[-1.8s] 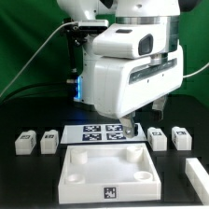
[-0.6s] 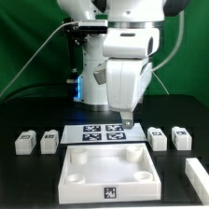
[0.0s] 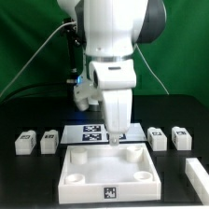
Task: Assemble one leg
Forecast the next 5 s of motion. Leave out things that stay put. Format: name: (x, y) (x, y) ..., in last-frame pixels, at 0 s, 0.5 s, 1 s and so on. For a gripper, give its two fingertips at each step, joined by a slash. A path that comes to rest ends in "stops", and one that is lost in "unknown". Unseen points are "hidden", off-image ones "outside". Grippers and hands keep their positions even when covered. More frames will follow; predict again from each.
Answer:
white square tabletop: (109, 174) (109, 174) (111, 174) (114, 175) (122, 179) (143, 188) (150, 189) stops
gripper: (113, 143)/(108, 130) (110, 158)/(106, 142) (108, 152)/(107, 147) (107, 150)/(107, 149) (108, 151)/(108, 149) (137, 162)/(136, 160) (144, 162)/(143, 160) (143, 165)/(141, 158) (144, 170)/(139, 153) (144, 170)/(139, 153) (153, 156)/(159, 141)

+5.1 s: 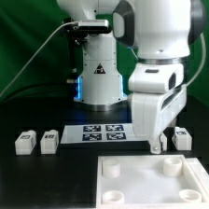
white tagged table leg: (182, 138) (182, 138) (182, 138) (182, 138) (182, 138) (182, 138) (182, 138) (182, 138) (182, 138) (181, 128) (176, 114)
gripper: (157, 152)/(167, 138) (163, 146)/(187, 136) (183, 138)/outside (179, 132)/(207, 129) (173, 131)/(201, 129) (176, 136)/(204, 135) (173, 139)/(201, 139) (178, 139)/(194, 139) (180, 139)/(193, 139) (179, 132)/(192, 131) (176, 88)/(191, 87)

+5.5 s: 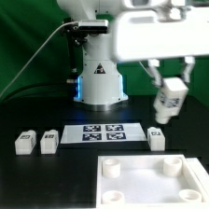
white tagged table leg: (170, 100) (141, 94) (157, 117) (187, 128) (187, 145) (185, 161) (191, 168) (193, 171) (192, 173) stops
gripper: (165, 85)/(180, 84) (131, 73)/(149, 75) (143, 92)/(161, 92) (177, 115)/(196, 113) (181, 118)/(199, 116) (172, 147)/(189, 143) (182, 148)/(199, 144) (183, 158)/(200, 154) (179, 159)/(195, 155) (172, 162)/(202, 154) (168, 163)/(205, 153)

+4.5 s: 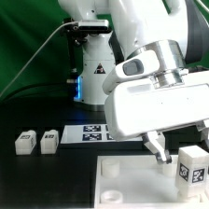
gripper: (172, 162)/(202, 154) (168, 163)/(205, 153) (173, 158)/outside (179, 151)/outside (175, 152)/outside (174, 157)/outside (180, 170)/outside (188, 168)/(207, 158) (189, 167)/(207, 159) (180, 167)/(203, 163) (179, 165)/(199, 166)

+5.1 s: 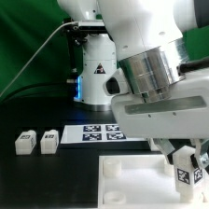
white tagged table leg: (189, 175) (192, 175) (193, 175) (193, 175) (192, 175) (190, 175) (192, 176) stops
gripper: (180, 164)/(197, 166) (184, 162)/(203, 168) (173, 162)/outside (170, 169)/outside (184, 165)/(206, 161) (180, 163)/(198, 166) (182, 160)/(193, 166) (177, 159)/outside (171, 167)/outside (182, 167)/(207, 164) (182, 165)/(202, 168)

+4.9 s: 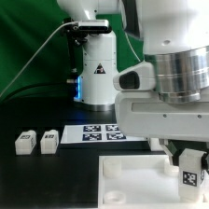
gripper: (182, 165)/(203, 168) (189, 162)/(200, 169) (185, 160)/(206, 170) (171, 165)/outside (168, 173)/outside (181, 168)/(202, 168) (192, 166)/(204, 172) (195, 165)/(205, 173) (171, 166)/(207, 174) (171, 167)/outside (178, 169)/outside

